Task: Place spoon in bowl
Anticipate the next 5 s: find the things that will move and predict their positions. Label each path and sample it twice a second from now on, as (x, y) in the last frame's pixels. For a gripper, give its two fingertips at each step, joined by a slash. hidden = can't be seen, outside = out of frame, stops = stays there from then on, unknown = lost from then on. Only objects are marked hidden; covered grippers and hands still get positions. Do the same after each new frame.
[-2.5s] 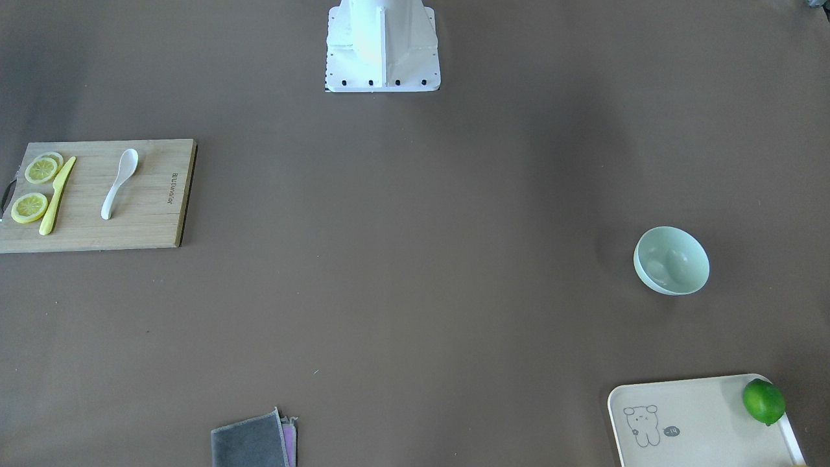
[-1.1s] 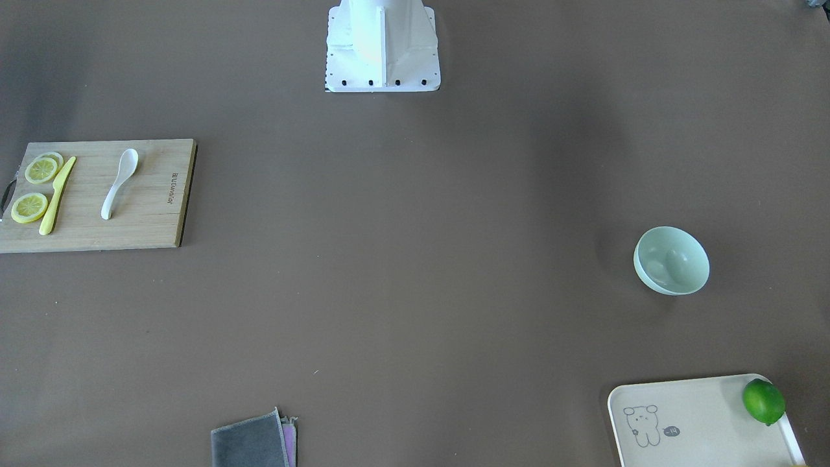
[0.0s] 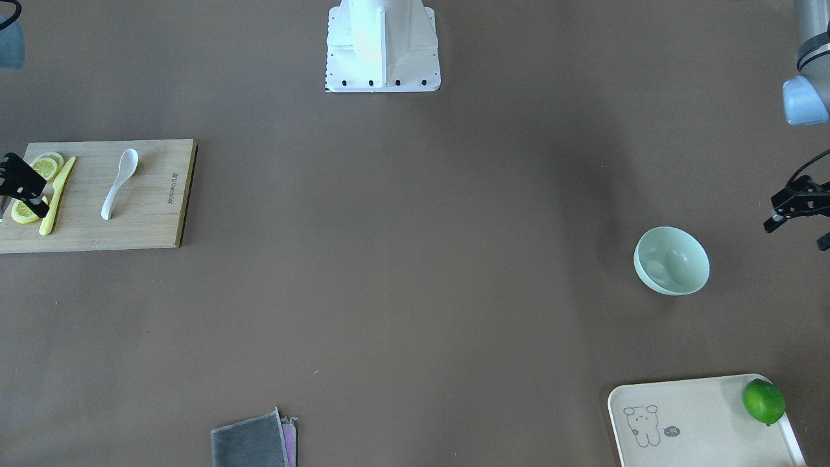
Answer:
pale green bowl: (672, 261) (671, 261) (670, 261) (613, 257) (537, 252) (464, 229) (392, 207) (358, 198) stops
robot's left gripper: (829, 240)/(778, 224) (739, 266)/(697, 252) (710, 266)/(687, 258) (682, 268)/(680, 268) (569, 259)/(567, 259) (452, 232)/(450, 232) (397, 206)/(395, 206) (395, 200)/(381, 198) (487, 205)/(440, 194) (725, 223)/(668, 209) outside/(815, 197)
robot's right gripper: (42, 214)/outside (73, 211)/(17, 215) (73, 209)/(17, 213) (73, 206)/(17, 210) (73, 205)/(17, 209) (73, 205)/(17, 209) (74, 206)/(19, 210) (75, 206)/(20, 210) (82, 205)/(27, 208) (105, 182)/(54, 181) (123, 182)/(84, 178)

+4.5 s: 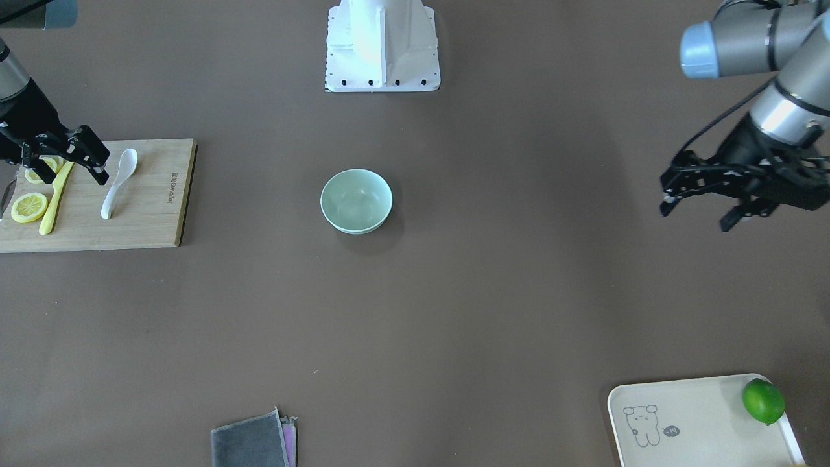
white spoon: (121, 180) (121, 180) (121, 180) (118, 182) (116, 184) (139, 187) (187, 190) (235, 193) (333, 192) (348, 206) (349, 221)
robot's left gripper: (723, 223)/(666, 209) outside/(814, 197) outside/(825, 194) outside/(826, 194) outside/(825, 194) outside/(824, 195) outside/(823, 194) outside/(823, 193) stops
robot's right gripper: (104, 182)/(54, 181) (123, 182)/(84, 178) (130, 187)/(96, 182) (129, 188)/(107, 184) (126, 190)/(109, 187) (129, 191)/(121, 190) (189, 201)/(181, 199) (298, 187)/(290, 184) (353, 193)/(346, 190) (353, 201)/(342, 197) (357, 212)/(313, 197)

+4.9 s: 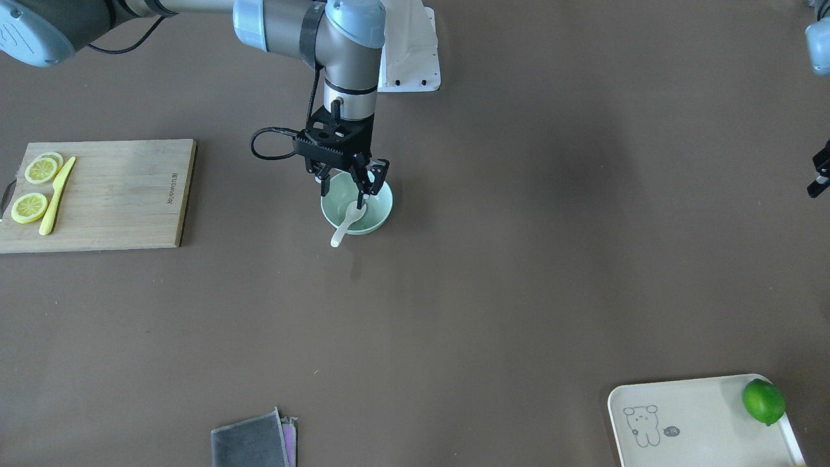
robot's left gripper: outside/(822, 188) outside/(823, 181) outside outside outside outside stops
robot's right gripper: (359, 210)/(318, 196) (310, 228)/(259, 217) (182, 226)/(121, 228) (31, 199)/outside outside outside outside outside stops

